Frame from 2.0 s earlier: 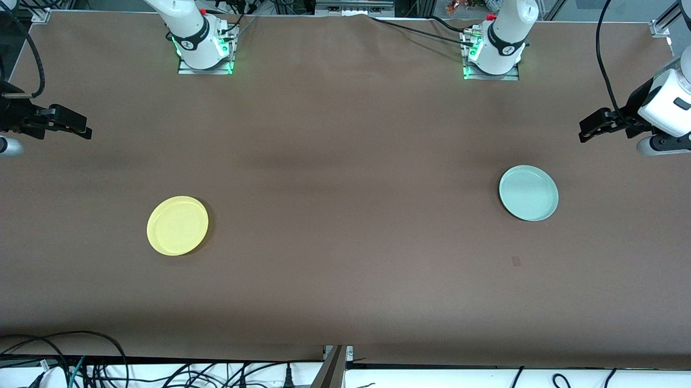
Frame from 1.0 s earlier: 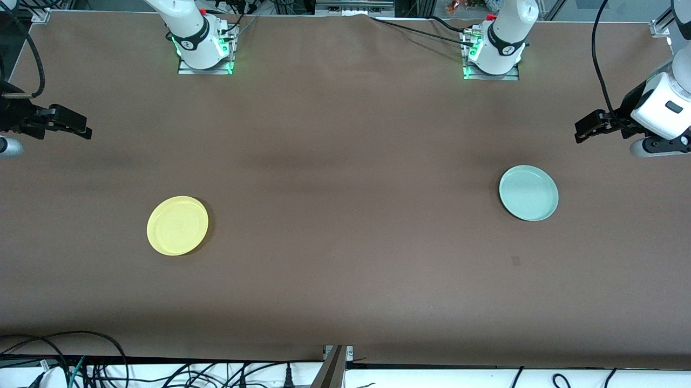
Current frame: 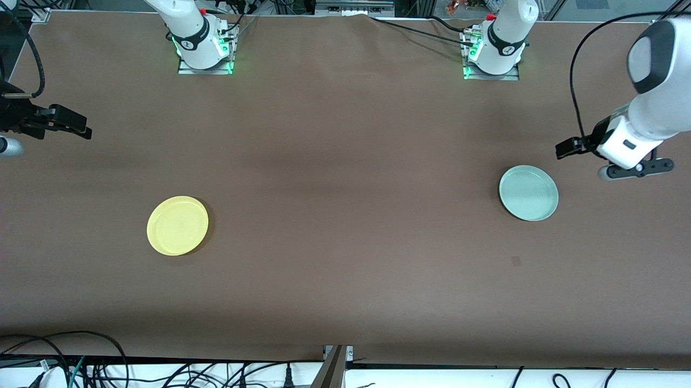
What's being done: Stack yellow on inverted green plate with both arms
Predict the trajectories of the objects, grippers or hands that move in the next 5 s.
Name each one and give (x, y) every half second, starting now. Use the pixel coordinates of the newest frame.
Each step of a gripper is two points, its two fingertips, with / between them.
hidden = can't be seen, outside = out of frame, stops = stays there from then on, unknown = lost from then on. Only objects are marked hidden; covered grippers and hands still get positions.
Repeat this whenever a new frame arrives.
robot's left gripper: (558, 156)/(593, 151) (550, 172)/(582, 168) (556, 187)/(585, 185) (555, 193)/(584, 191) (553, 198)/(581, 196) (549, 194)/(576, 193) (548, 185)/(575, 186) (550, 185)/(569, 186) (551, 186)/(565, 186) stops

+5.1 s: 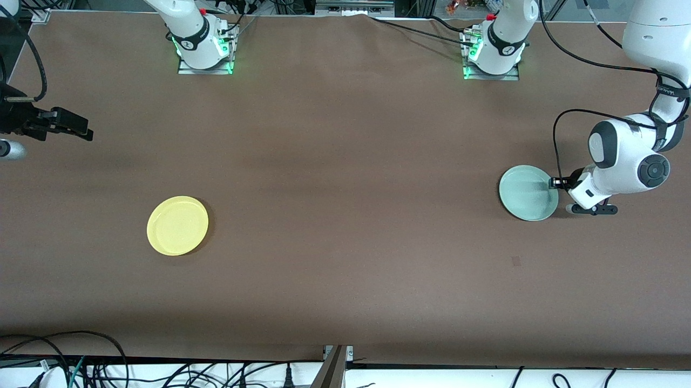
green plate: (528, 193) (530, 191) (531, 193) (528, 193) (516, 191) (426, 181) (408, 186) (392, 193) (383, 191) (374, 179) (369, 171)
robot's left gripper: (549, 186)/(562, 186) (554, 186)/(557, 186) (556, 187)/(557, 187) (565, 193)/(566, 193) (550, 189)/(551, 189) (451, 170)/(452, 170) (427, 176)/(428, 176) (397, 184)/(398, 184) (385, 179)/(385, 179) (373, 163)/(373, 163) (368, 156)/(370, 152)
robot's right gripper: (46, 136)/(89, 136) (46, 144)/(86, 146) (56, 155)/(94, 158) (67, 171)/(103, 174) (84, 196)/(118, 199) (102, 212)/(133, 214) (119, 220)/(148, 224) (131, 222)/(157, 226) (131, 222)/(153, 223) (135, 223)/(157, 223) (146, 224)/(155, 224)

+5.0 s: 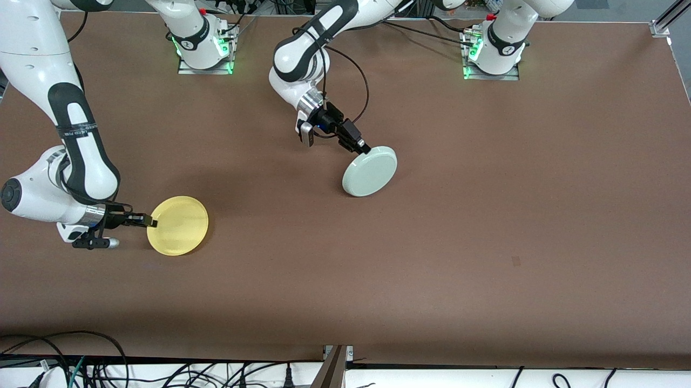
yellow plate: (177, 225) (179, 226) (178, 228) (177, 229) (217, 225) (293, 213) (342, 190) (362, 173) stops
robot's left gripper: (368, 156)/(370, 152) (345, 156)/(359, 145) (307, 147)/(329, 140) (298, 167)/(326, 161) (320, 179)/(352, 168) (364, 175)/(398, 159) (429, 157)/(467, 145) (513, 125)/(556, 121) (563, 111)/(607, 112) (581, 138)/(622, 143) (579, 137)/(620, 142)
robot's right gripper: (146, 224)/(155, 224) (152, 225)/(153, 225) (150, 227)/(150, 227) (146, 231)/(146, 231) (184, 226)/(184, 226) (260, 215)/(260, 215) (323, 186)/(323, 186) (340, 165)/(340, 165) (337, 171)/(338, 171) (333, 173)/(342, 173) (280, 186)/(310, 188)

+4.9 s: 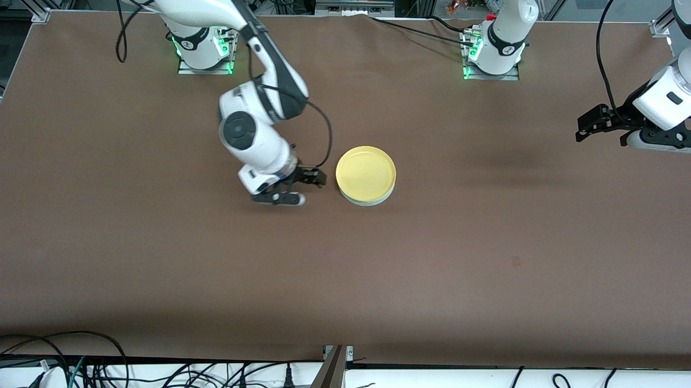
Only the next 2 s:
robot's left gripper: (578, 138)/(619, 142) (582, 140)/(624, 144) (582, 137)/(624, 141) (578, 136)/(619, 137) (562, 135)/(605, 135)
robot's right gripper: (292, 183)/(320, 185) (205, 192)/(239, 192) (147, 183)/(184, 183) (83, 160)/(123, 159) (36, 122)/(79, 124)

